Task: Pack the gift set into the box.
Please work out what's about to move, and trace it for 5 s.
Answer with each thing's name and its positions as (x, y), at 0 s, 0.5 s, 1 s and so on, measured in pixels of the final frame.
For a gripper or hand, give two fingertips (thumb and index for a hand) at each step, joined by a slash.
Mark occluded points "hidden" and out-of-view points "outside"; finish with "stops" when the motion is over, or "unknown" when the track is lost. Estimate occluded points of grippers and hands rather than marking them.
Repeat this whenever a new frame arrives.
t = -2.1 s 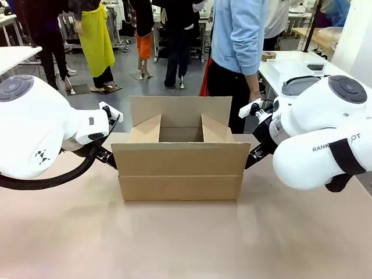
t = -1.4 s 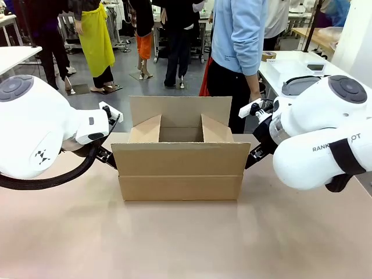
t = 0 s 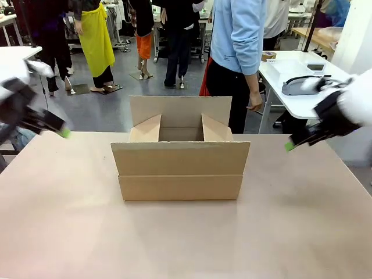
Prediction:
white digital clock: (316, 68) (316, 68) (316, 68) (316, 68) (314, 52) (294, 59) (280, 66) hidden hidden hidden hidden
hand on the right: outside outside (278, 49)/(285, 49) (319, 63)/(326, 59) (315, 50)/(325, 45) (293, 58)/(304, 54) (277, 62)/(287, 60) outside outside outside outside
robot's left gripper: (65, 136)/(41, 131) outside outside outside outside (87, 99)/(72, 106) (103, 103)/(85, 108) (155, 127)/(128, 127) (161, 128)/(133, 128) (175, 128)/(144, 130) (179, 126)/(148, 128)
robot's right gripper: (308, 144)/(287, 147) outside outside outside (363, 108)/(357, 94) (251, 105)/(246, 115) (245, 101)/(242, 114) (224, 100)/(228, 120) stops

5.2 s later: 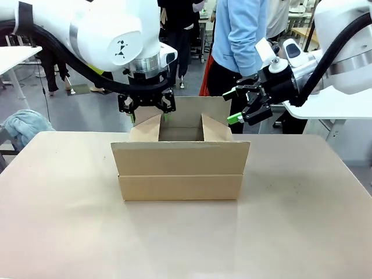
hand on the right: outside outside outside (305, 58)/(314, 55) outside outside outside outside (306, 51)/(317, 47) (299, 49)/(307, 48) outside
robot's left gripper: (168, 121)/(138, 122) (168, 132)/(140, 131) (175, 137)/(148, 136) (168, 140)/(141, 137) (156, 127)/(129, 121) (140, 113)/(112, 106) (122, 109)/(92, 101) (110, 119)/(80, 116) (98, 139)/(70, 144) stops

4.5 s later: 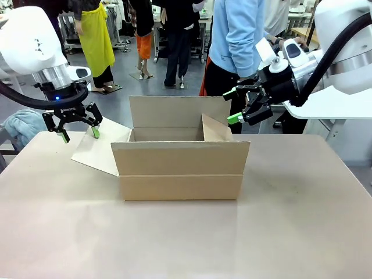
hand on the right: (299, 49)/(307, 48) outside outside outside outside (295, 84)/(302, 83) (292, 81)/(303, 76) outside outside outside outside
robot's right gripper: (223, 99)/(227, 120) (229, 102)/(226, 122) (255, 107)/(242, 126) (258, 112)/(242, 129) (258, 112)/(242, 129) (258, 114)/(240, 129) (214, 107)/(191, 118) (218, 125)/(190, 133) (217, 136)/(189, 140) (215, 145)/(187, 148) (234, 131)/(207, 137)

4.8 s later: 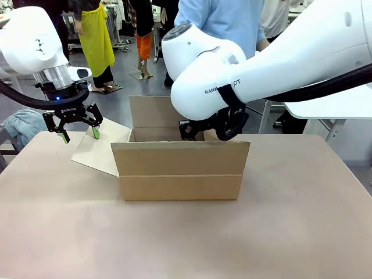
white plastic basket: hidden hidden (258, 88) (255, 88) (246, 83) (233, 76) (203, 52) (181, 43) (178, 123) (181, 144) (181, 160)
gray zippered pencil case: hidden hidden (260, 90) (257, 90) (247, 85) (233, 77) (203, 50) (181, 40) (178, 120) (181, 153) hidden
white digital clock: hidden hidden hidden (258, 80) (253, 76) (244, 70) hidden hidden (192, 115) (194, 134) (194, 147)
hand on the left: outside outside (226, 85)/(224, 93) (228, 79)/(228, 90) (219, 72)/(215, 83) (206, 61)/(198, 68) (168, 35)/(160, 44) (129, 17)/(117, 33) (131, 109)/(126, 116) (138, 139)/(128, 149) (143, 144)/(133, 152)
hand on the right: outside outside (283, 76)/(286, 84) outside outside (269, 67)/(269, 74) (244, 40)/(245, 53) (236, 24)/(244, 40) (227, 109)/(233, 118) (227, 138)/(233, 145) (224, 144)/(230, 152)
robot's right gripper: (224, 139)/(196, 144) (245, 122)/(218, 129) (262, 114)/(232, 119) (278, 121)/(250, 121) (275, 142)/(251, 138) (278, 136)/(253, 133) stops

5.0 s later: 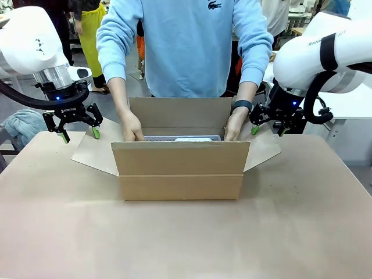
hand on the left: (143, 144)/(133, 152) outside outside outside outside outside outside (119, 112)/(117, 125) (129, 135)/(116, 153) (138, 141)/(125, 164) (134, 140)/(130, 157)
hand on the right: (224, 144)/(230, 152) outside outside outside outside outside outside (238, 110)/(240, 118) (229, 120)/(237, 123) (214, 110)/(225, 118) (215, 126)/(213, 131)
robot's left gripper: (98, 137)/(70, 142) (98, 137)/(70, 142) (98, 137)/(70, 142) (94, 115)/(72, 126) (20, 88)/(25, 117) (22, 82)/(27, 112) stops
robot's right gripper: (278, 136)/(253, 133) (278, 136)/(253, 133) (278, 136)/(253, 133) (276, 122)/(253, 114) (322, 122)/(320, 96) (318, 118)/(314, 93) stops

